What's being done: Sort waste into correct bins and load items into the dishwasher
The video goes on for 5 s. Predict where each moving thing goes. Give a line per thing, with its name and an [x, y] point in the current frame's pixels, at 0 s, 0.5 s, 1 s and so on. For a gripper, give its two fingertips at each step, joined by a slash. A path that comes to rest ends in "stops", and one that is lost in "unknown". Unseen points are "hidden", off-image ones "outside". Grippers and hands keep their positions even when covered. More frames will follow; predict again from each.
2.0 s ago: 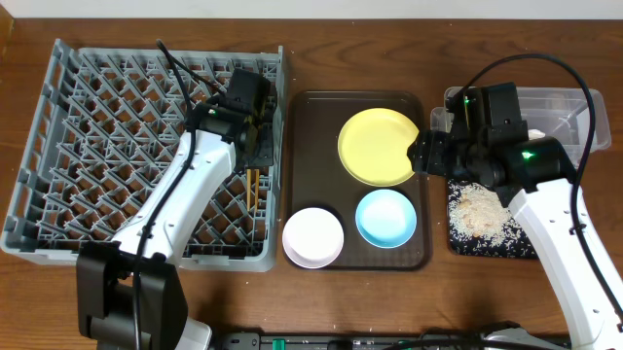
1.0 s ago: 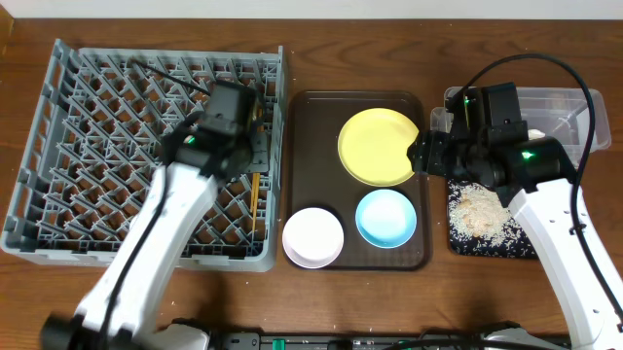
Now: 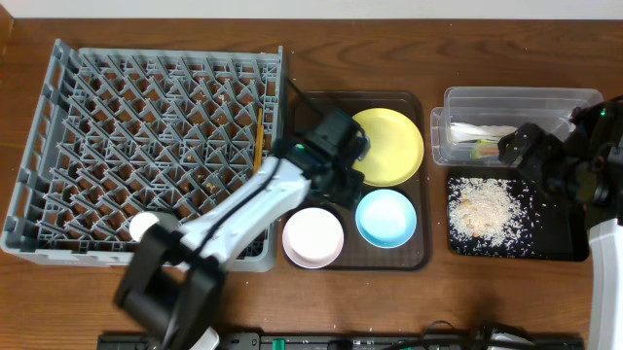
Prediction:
light blue bowl: [386, 219] [387, 222] hidden hidden [230, 77] [225, 78] [234, 85] [252, 104] [257, 114] [259, 120] [259, 120]
left gripper: [353, 188]/[344, 203] [370, 211]/[361, 219] [319, 147]/[311, 152] [258, 77]/[251, 81] [226, 73]/[221, 79] [208, 68]/[204, 74] [218, 75]/[214, 81] [254, 97]/[251, 104] [295, 135]/[285, 147] [331, 176]/[312, 192] [341, 223]/[313, 226]

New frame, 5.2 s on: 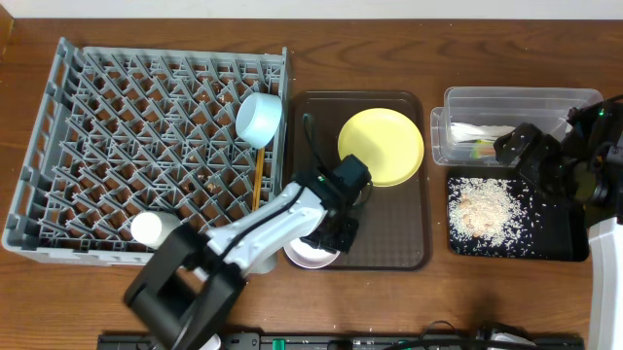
pale pink bowl: [312, 237] [352, 240] [352, 240] [353, 241] [352, 231] [332, 201] [252, 164] [214, 155] [224, 159] [231, 164] hidden
left gripper: [346, 241]/[313, 240] [380, 233]/[356, 222] [358, 235]/[332, 224] [339, 241]/[317, 233] [335, 231]/[321, 227] [314, 202]/[305, 199] [237, 160]/[231, 161] [197, 151]/[193, 158] [209, 157]/[205, 163] [216, 169]/[212, 175] [251, 175]/[240, 182]

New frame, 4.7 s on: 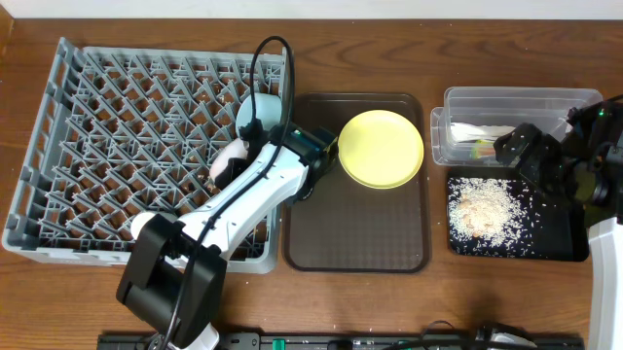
pale pink bowl: [235, 166] hidden hidden [249, 185] [249, 185] hidden hidden hidden hidden hidden [249, 185]
yellow plate: [381, 149] [381, 149] [381, 149] [381, 149] [381, 149] [381, 149] [381, 149] [381, 151] [359, 158] [361, 150] [363, 141]
left gripper: [220, 176]/[215, 182] [271, 174]/[257, 182] [322, 172]/[299, 183] [350, 162]/[331, 164] [351, 171]/[332, 171] [330, 144]/[319, 166] [310, 136]/[303, 171] [309, 139]/[303, 175] [320, 141]/[317, 175] [329, 142]/[325, 166] [337, 143]/[332, 157]
right gripper: [495, 143]/[500, 159] [495, 143]/[500, 159] [495, 143]/[500, 159] [495, 143]/[500, 159] [495, 143]/[500, 159] [441, 153]/[449, 168] [389, 173]/[404, 186] [380, 176]/[390, 189] [383, 169]/[389, 177] [393, 152]/[399, 160] [403, 135]/[408, 143]

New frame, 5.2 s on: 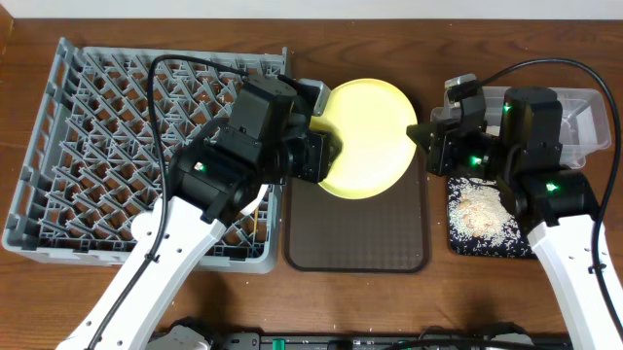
pale pink bowl: [249, 185] [249, 185] [249, 185] [249, 185] [249, 191] [248, 196] stops
yellow plate: [363, 138] [328, 131] [208, 101] [211, 128] [216, 129] [221, 130] [225, 131] [227, 134] stops
left gripper: [340, 143]/[335, 154] [305, 137]/[300, 147] [207, 111]/[199, 113] [216, 133]/[206, 133] [227, 139]/[211, 138] [237, 144]/[216, 143] [244, 149]/[216, 146] [247, 153]/[207, 146] [242, 164]/[181, 152] [237, 167]/[173, 156] [237, 167]/[173, 156]
right gripper: [407, 129]/[411, 137] [392, 138]/[414, 173] [399, 142]/[419, 176] [399, 146]/[419, 179] [399, 145]/[419, 178] [399, 145]/[419, 178] [401, 144]/[421, 178] [408, 140]/[426, 177] [424, 142]/[441, 191] [433, 175]/[454, 226] [440, 192]/[461, 232]

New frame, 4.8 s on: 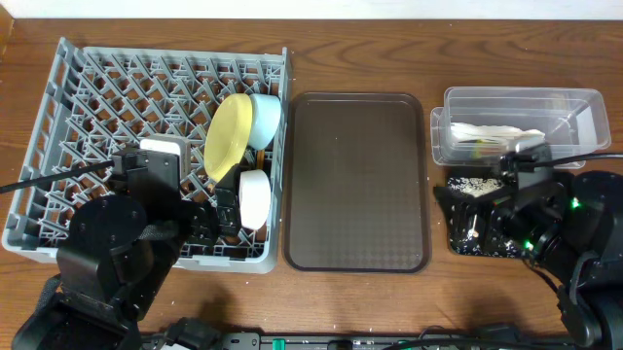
left gripper: [237, 167]/[173, 156] [237, 167]/[173, 156] [237, 167]/[173, 156] [237, 167]/[173, 156] [237, 167]/[173, 156] [195, 169]/[127, 162] [186, 186]/[123, 193] [196, 195]/[134, 208] [205, 196]/[142, 207] stops
right gripper: [434, 189]/[456, 233] [447, 199]/[475, 221] [440, 208]/[499, 187] [436, 210]/[494, 190] stops

